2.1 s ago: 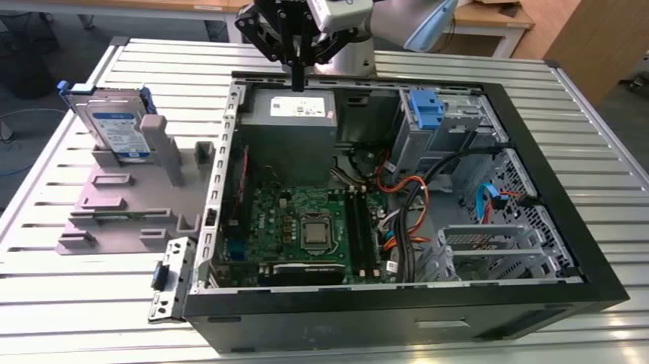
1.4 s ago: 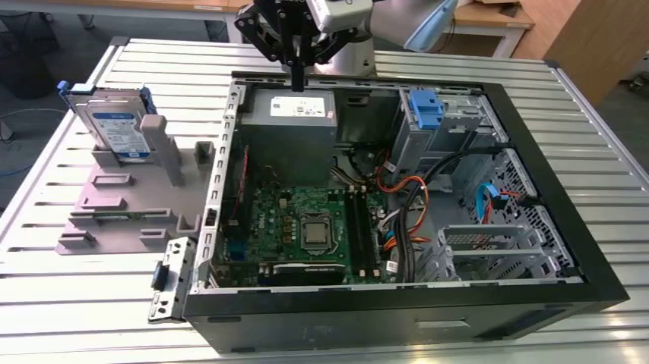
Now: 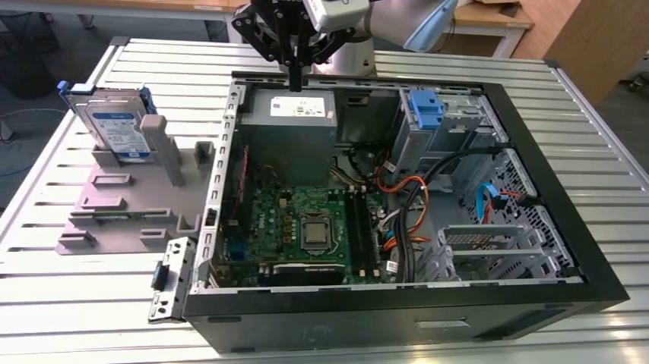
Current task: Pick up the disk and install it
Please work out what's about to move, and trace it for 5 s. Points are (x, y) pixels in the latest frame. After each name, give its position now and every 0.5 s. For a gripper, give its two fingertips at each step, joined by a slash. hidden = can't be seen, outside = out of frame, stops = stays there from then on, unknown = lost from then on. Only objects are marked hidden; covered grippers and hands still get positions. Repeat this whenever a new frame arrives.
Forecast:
black robot gripper: (293, 90)/(299, 90) (292, 90)/(298, 90) (288, 90)/(294, 90) (281, 90)/(287, 90) (277, 90)/(283, 90) (276, 90)/(282, 90) (271, 90)/(277, 90) (264, 90)/(270, 90) (257, 90)/(263, 90) (247, 90)/(253, 90) (239, 90)/(245, 90)

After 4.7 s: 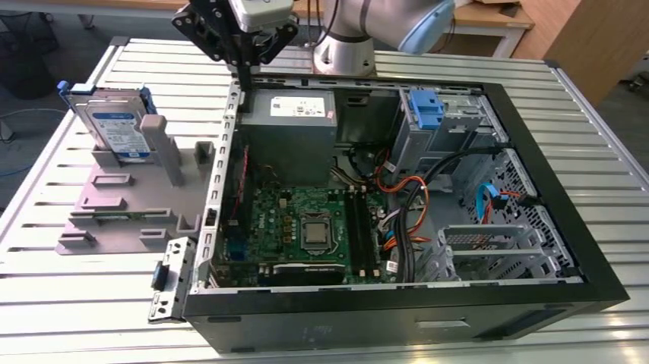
black robot gripper: (243, 90)/(249, 90) (236, 90)/(242, 90) (228, 90)/(234, 90) (220, 90)/(226, 90) (212, 90)/(218, 90) (204, 90)/(210, 90) (197, 90)/(203, 90) (190, 90)/(196, 90) stops

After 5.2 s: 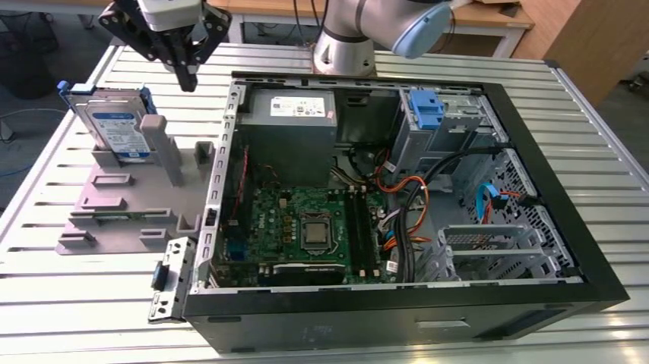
black robot gripper: (186, 90)/(192, 90) (179, 90)/(185, 90) (171, 90)/(178, 90) (163, 90)/(170, 90) (156, 90)/(163, 90) (154, 90)/(162, 90) (153, 90)/(160, 90) (152, 90)/(159, 90) (150, 90)/(157, 90) stops

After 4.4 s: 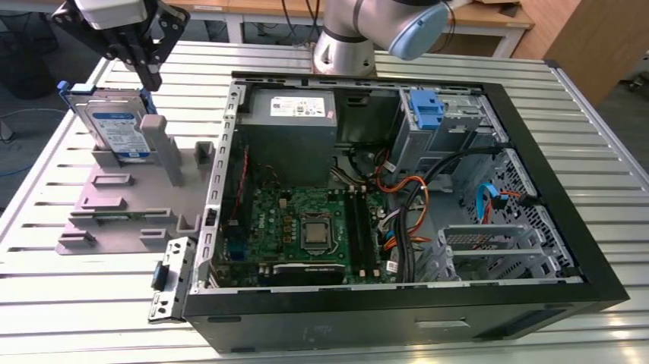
black robot gripper: (149, 90)/(156, 90) (146, 90)/(153, 90) (142, 90)/(149, 90) (140, 90)/(147, 90) (138, 90)/(146, 90) (137, 90)/(144, 90) (135, 90)/(142, 90) (133, 90)/(140, 90) (131, 90)/(138, 90) stops

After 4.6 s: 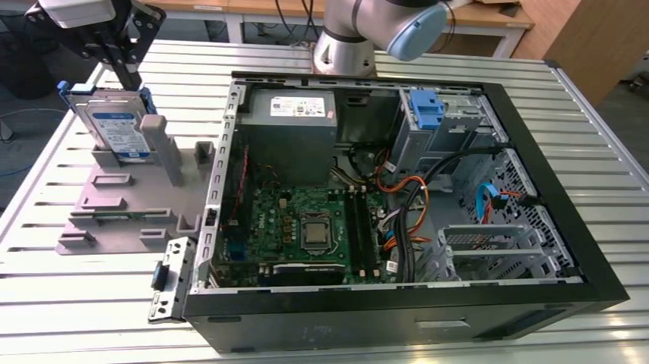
black robot gripper: (129, 90)/(136, 90) (126, 91)/(133, 91) (123, 91)/(130, 91) (120, 92)/(127, 92) (117, 92)/(124, 92) (113, 93)/(120, 93) (110, 94)/(117, 94) stops

